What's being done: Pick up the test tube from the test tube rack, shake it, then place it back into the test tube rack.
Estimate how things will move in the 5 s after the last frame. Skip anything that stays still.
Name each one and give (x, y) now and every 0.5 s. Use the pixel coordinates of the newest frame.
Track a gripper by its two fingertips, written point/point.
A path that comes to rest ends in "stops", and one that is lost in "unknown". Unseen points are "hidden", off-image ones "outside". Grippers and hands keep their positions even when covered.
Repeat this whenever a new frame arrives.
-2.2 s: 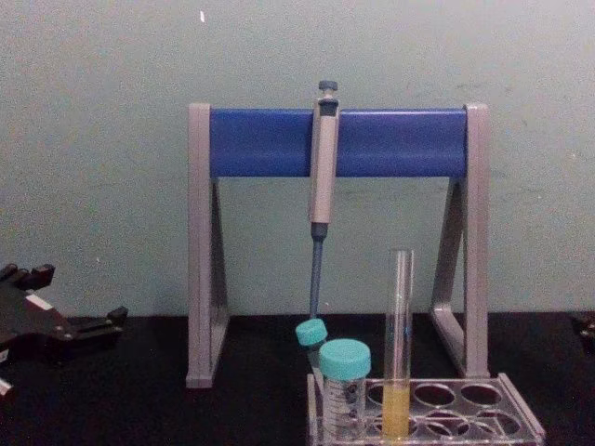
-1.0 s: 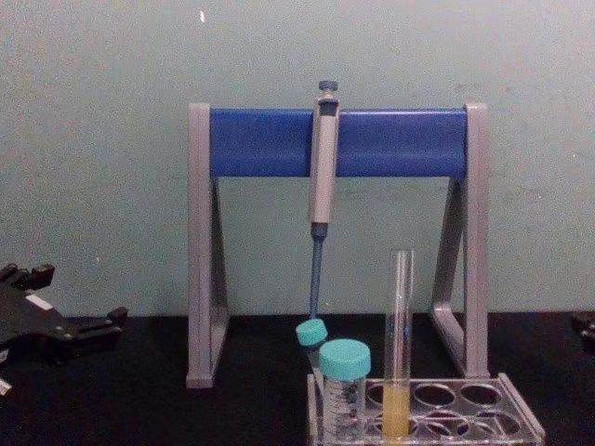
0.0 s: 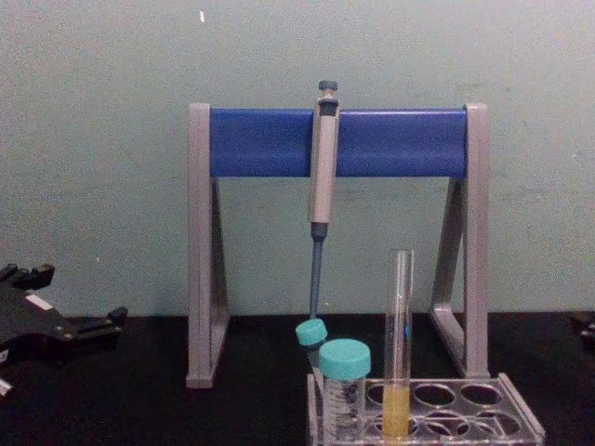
robot's right gripper: (579, 319)/outside (579, 319)/outside (579, 321)/outside (575, 350)/outside (510, 346)/(576, 317) (434, 359)/(492, 331) (393, 332)/(450, 314) (370, 321)/(426, 307) (364, 325)/(420, 309) (364, 325)/(419, 308) (376, 320)/(407, 310)

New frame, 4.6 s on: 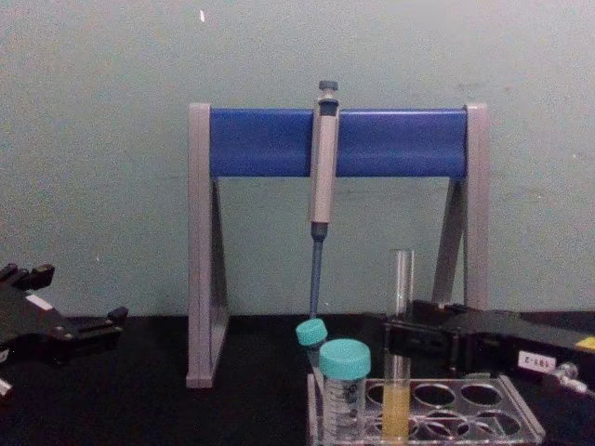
glass test tube with yellow liquid: (398, 366) (402, 366) (407, 361) (408, 357) (401, 358) (397, 337) (400, 269) (413, 211) (433, 199) (454, 186) (415, 200)
robot's right gripper: (366, 324)/(417, 308) (379, 319)/(405, 311) (387, 318)/(401, 314) (387, 314)/(401, 309) (371, 326)/(385, 319) (369, 301)/(384, 292) (368, 219)/(383, 213) (390, 148)/(405, 143) (383, 135)/(398, 130) (432, 144)/(447, 140) (398, 180)/(413, 176)

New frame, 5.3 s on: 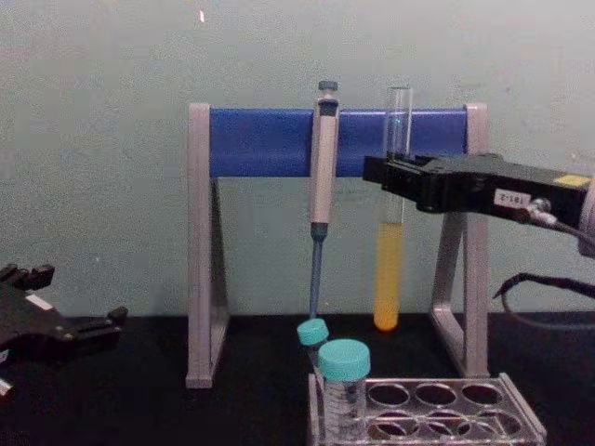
glass test tube with yellow liquid: (392, 209) (408, 202) (439, 222) (422, 219) (393, 210) (396, 205) (407, 201) (412, 220) (415, 255) (415, 286) (407, 293)
robot's right gripper: (370, 164)/(384, 160) (385, 158)/(399, 154) (427, 175)/(442, 170) (434, 172)/(450, 168) (362, 168)/(378, 164) (385, 154)/(400, 151) (389, 155)/(404, 151) (378, 180)/(394, 174) (386, 214)/(402, 208) (387, 239)/(403, 231) (379, 244)/(395, 236)

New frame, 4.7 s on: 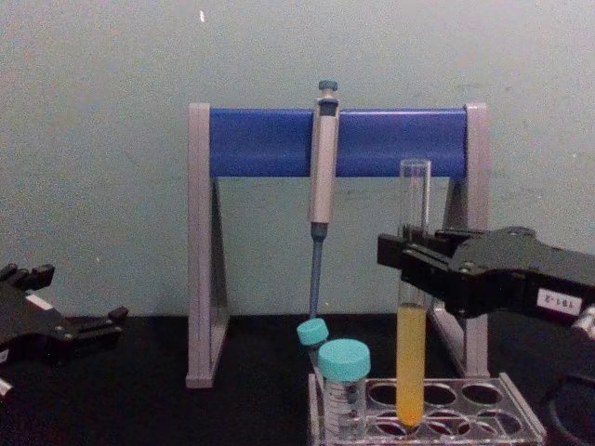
glass test tube with yellow liquid: (413, 293) (403, 293) (403, 315) (398, 337) (397, 361) (393, 366) (394, 368) (390, 367) stops
robot's right gripper: (385, 244)/(400, 236) (376, 244)/(392, 236) (376, 266)/(392, 258) (372, 294)/(387, 286) (370, 320)/(385, 311) (367, 328)/(382, 319) (368, 330)/(384, 321) (344, 340)/(401, 308) (341, 329)/(403, 294) (382, 170)/(452, 137) (510, 219)/outside

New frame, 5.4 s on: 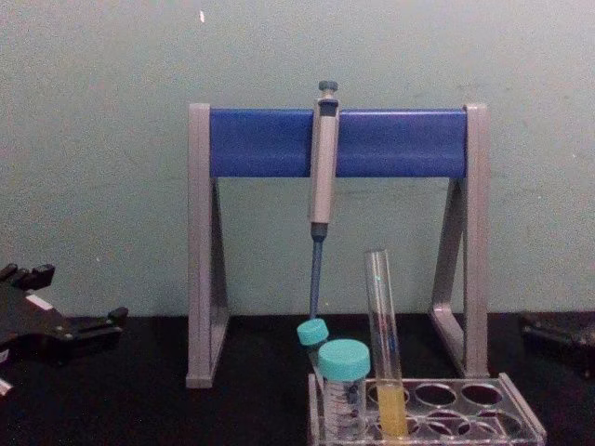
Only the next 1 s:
robot's right gripper: (528, 326)/outside (545, 379)/outside (544, 384)/outside

